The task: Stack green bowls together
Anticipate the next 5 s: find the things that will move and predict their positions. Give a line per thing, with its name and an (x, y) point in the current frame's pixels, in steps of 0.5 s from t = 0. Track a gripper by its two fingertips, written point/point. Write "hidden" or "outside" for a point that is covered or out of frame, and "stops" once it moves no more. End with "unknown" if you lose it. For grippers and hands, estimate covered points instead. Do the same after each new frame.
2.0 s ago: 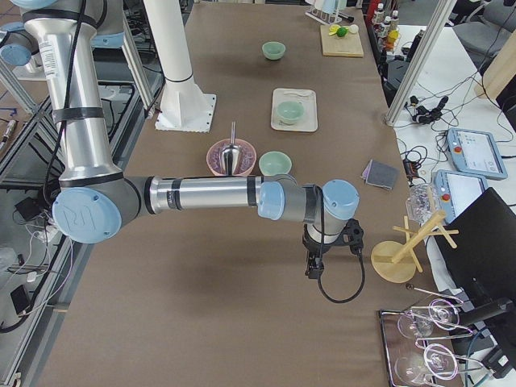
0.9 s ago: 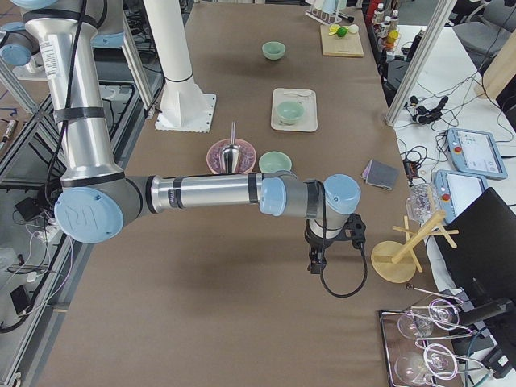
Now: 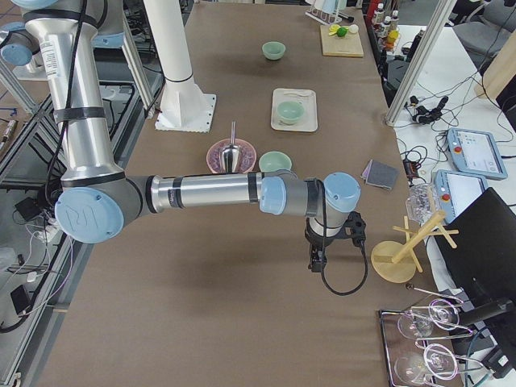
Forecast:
green bowl: (273, 51) (273, 51) (273, 51) (273, 51) (273, 51) (273, 51) (273, 51) (274, 50) (276, 48) (278, 45) (282, 44)
robot's left gripper: outside outside outside (286, 13)/(287, 19) (281, 32)/(281, 39) (274, 39)/(274, 46) (269, 44)/(269, 47) (268, 43)/(268, 45) (268, 42)/(268, 44) (270, 40)/(270, 40) (284, 35)/(284, 35)
robot's right gripper: (309, 239)/(312, 267) (308, 237)/(312, 265) (307, 233)/(311, 261) (307, 234)/(312, 261) (307, 234)/(313, 260) (307, 233)/(313, 259) (307, 232)/(312, 259) (306, 232)/(312, 258) (306, 232)/(311, 258) (307, 228)/(311, 254) (306, 213)/(311, 238)

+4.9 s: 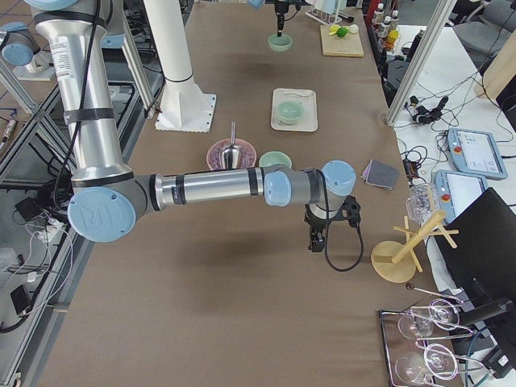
green bowl: (280, 43) (289, 47) (297, 51) (305, 54) (305, 54) (305, 54) (305, 54) (305, 54) (301, 65) (296, 77) (291, 90)
green bowl: (275, 165) (275, 165) (275, 165) (275, 165) (275, 165) (275, 165) (275, 163) (275, 158) (286, 150) (299, 141) (311, 132)
robot's left gripper: (278, 35)/(278, 35) (295, 37)/(295, 37) (298, 44)/(299, 44) (299, 45)/(299, 46) (299, 45)/(299, 46) (299, 45)/(299, 45) (299, 45)/(299, 45) (299, 45)/(299, 45) (299, 51)/(299, 52) (298, 68)/(298, 69) (288, 81)/(288, 82)
robot's right gripper: (307, 220)/(311, 246) (303, 189)/(308, 211) (298, 168)/(302, 187) (290, 162)/(294, 178) (281, 164)/(285, 178) (277, 171)/(280, 182) (276, 176)/(277, 180) (277, 170)/(277, 171) (291, 152)/(291, 153) (308, 145)/(308, 145) (311, 143)/(311, 144)

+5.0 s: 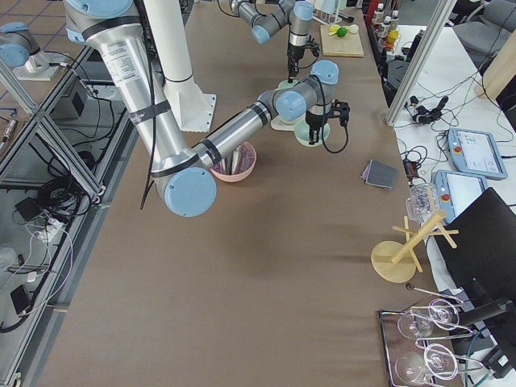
robot's left gripper: (288, 81)/(288, 82) (287, 92)/(287, 93) (287, 94)/(287, 95) (286, 96)/(286, 97) stops

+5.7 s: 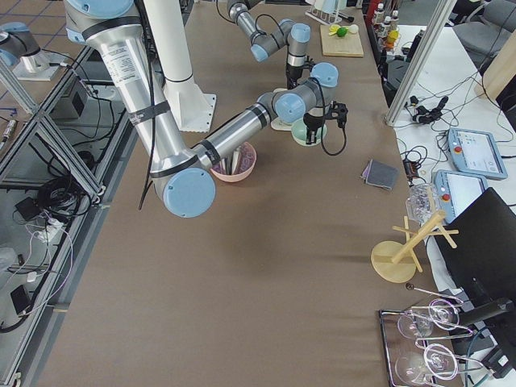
green bowl: (309, 132) (309, 133) (308, 133) (308, 132) (310, 121) (309, 113) (304, 109) (299, 105) (296, 104) stops
robot's left gripper: (287, 99)/(287, 100) (287, 100)/(287, 100) (287, 101)/(287, 102) (287, 98)/(288, 103) (292, 79)/(296, 88) (297, 53)/(298, 62) (299, 40)/(300, 48) stops
robot's right gripper: (308, 143)/(308, 144) (308, 143)/(308, 144) (308, 145)/(308, 146) (308, 145)/(308, 146) (309, 138)/(309, 139) (308, 121)/(308, 121) (302, 108)/(302, 108) (297, 111)/(297, 111) (296, 112)/(296, 113) (294, 113)/(294, 114) (292, 115)/(292, 116)

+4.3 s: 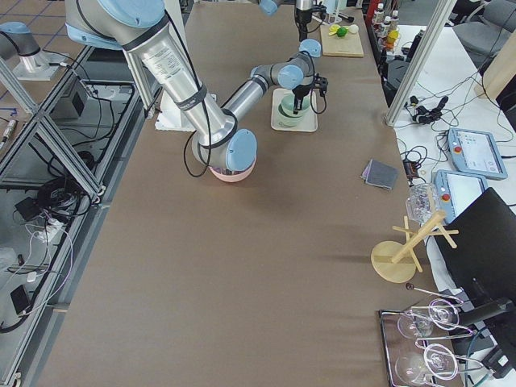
robot's left gripper: (298, 40)/(300, 48) (298, 41)/(300, 49) (298, 41)/(300, 49) (298, 41)/(300, 49) (298, 41)/(300, 49) (298, 41)/(300, 50) (299, 42)/(300, 50) (299, 42)/(300, 50) (300, 36)/(301, 44) (304, 15)/(305, 23) outside/(307, 5)
robot's right gripper: (295, 113)/(295, 114) (293, 114)/(293, 115) (292, 115)/(292, 115) (291, 115)/(291, 116) (291, 116)/(291, 117) (291, 117)/(291, 118) (292, 117)/(292, 118) (294, 110)/(294, 118) (306, 97)/(304, 113) (317, 138)/(320, 156) (332, 215)/(336, 241)

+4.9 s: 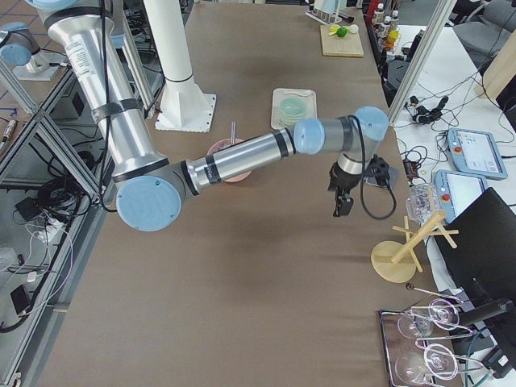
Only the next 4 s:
robot's left gripper: (307, 1)/(308, 9) outside outside outside outside stops
robot's right gripper: (330, 190)/(335, 213) (323, 259)/(324, 289) (306, 259)/(305, 290) (298, 256)/(296, 286) stops

